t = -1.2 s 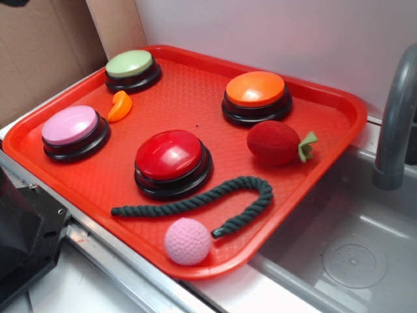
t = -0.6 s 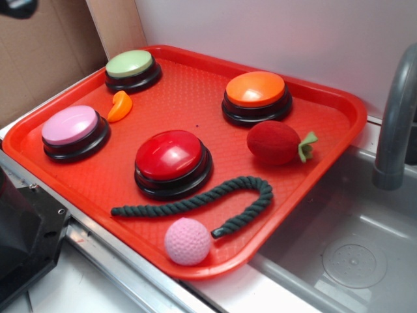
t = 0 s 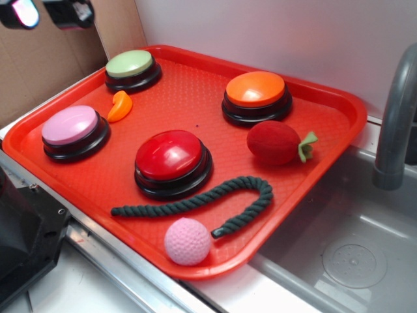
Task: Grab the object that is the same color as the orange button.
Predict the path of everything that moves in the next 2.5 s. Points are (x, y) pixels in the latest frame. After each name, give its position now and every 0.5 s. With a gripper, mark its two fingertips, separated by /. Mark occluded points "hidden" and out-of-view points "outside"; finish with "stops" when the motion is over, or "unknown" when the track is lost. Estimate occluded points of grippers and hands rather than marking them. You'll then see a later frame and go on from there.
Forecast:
robot's right gripper: (42, 33)/(86, 31) (76, 69)/(120, 67) (99, 96)/(141, 94) (105, 115)/(144, 111) (112, 115)/(138, 113) (114, 115)/(136, 112)

